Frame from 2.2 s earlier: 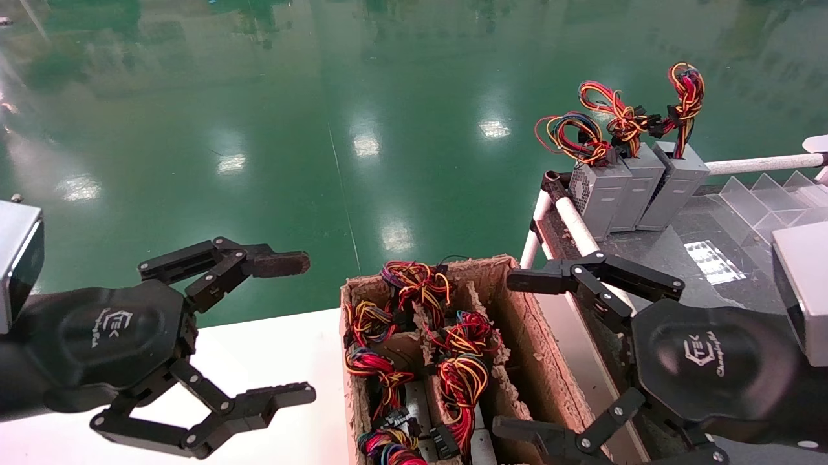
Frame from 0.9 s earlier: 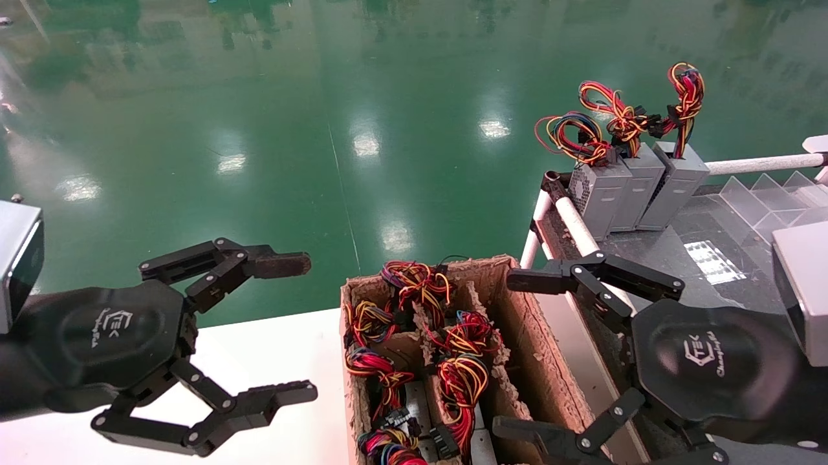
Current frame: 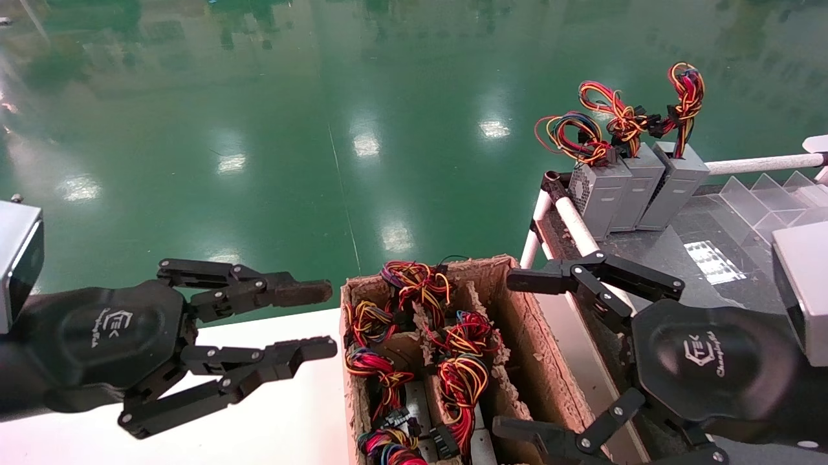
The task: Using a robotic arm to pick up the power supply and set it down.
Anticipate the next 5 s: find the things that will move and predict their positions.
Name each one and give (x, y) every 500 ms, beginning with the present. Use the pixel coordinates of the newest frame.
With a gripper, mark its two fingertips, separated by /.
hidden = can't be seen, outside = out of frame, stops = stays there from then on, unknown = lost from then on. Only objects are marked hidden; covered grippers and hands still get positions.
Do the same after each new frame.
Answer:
gray power supply with colored cables: (396, 453) (396, 453) (396, 453) (396, 453) (396, 453) (396, 453) (396, 453) (397, 453) (400, 452) (403, 450) (430, 424)
robot's left gripper: (330, 354)/(328, 284) (336, 327)/(335, 305) (336, 320)/(336, 311) (335, 335)/(334, 299) (325, 365)/(324, 276) (312, 388)/(312, 261) stops
robot's right gripper: (499, 424)/(506, 307) (499, 424)/(506, 307) (499, 424)/(506, 307) (499, 424)/(506, 307) (493, 424)/(505, 336) outside/(461, 422) outside/(437, 446) outside/(427, 462) outside outside (427, 389)/(428, 383)

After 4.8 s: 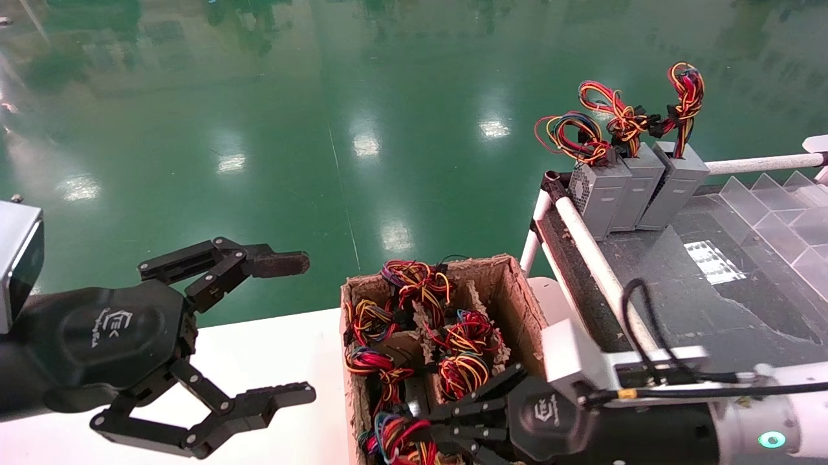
gray power supply with colored cables: (405, 450) (467, 385) (595, 225) (730, 220) (712, 211) (648, 214) (631, 215) stops
robot's right gripper: (414, 436)/(414, 430) (490, 278)/(491, 273) (637, 136)/(639, 132) (766, 103)/(769, 100) (747, 120)/(749, 118) (673, 127)/(676, 125) (644, 129)/(646, 127) (648, 142)/(654, 137) (666, 127)/(686, 110) (650, 128)/(687, 95) (611, 158)/(648, 111)

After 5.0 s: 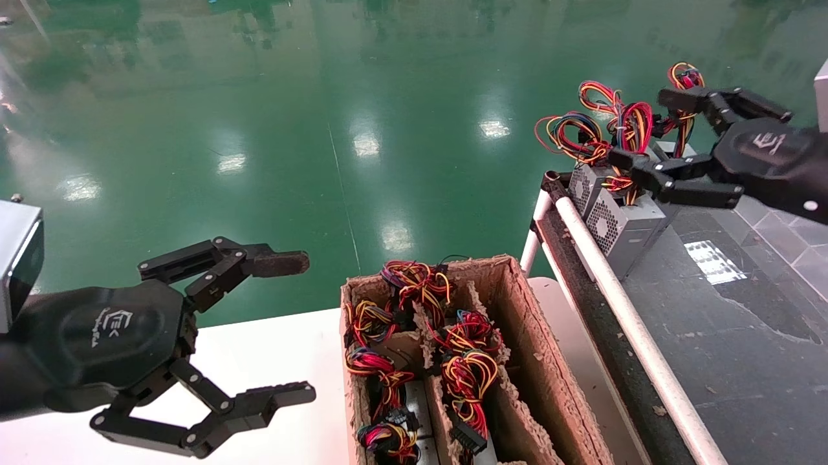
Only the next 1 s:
robot's right gripper: (611, 158)/(648, 111) (562, 224)/(589, 162) (512, 360)/(524, 264)

